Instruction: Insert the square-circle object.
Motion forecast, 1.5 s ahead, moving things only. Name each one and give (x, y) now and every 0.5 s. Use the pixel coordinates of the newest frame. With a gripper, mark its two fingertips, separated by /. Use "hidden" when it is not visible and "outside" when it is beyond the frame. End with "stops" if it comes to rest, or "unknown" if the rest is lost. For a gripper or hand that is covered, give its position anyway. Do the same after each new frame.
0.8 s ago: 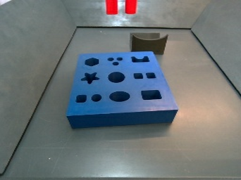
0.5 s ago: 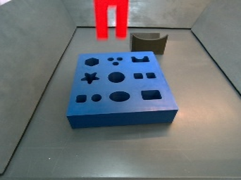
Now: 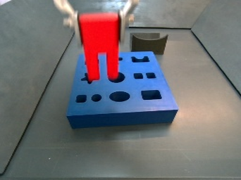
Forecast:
red square-circle peg: (100, 44) (95, 66) (89, 76) (81, 83)
robot gripper: (81, 46)/(121, 44) (77, 67)/(113, 67) (73, 77)/(106, 78) (66, 85)/(98, 85)

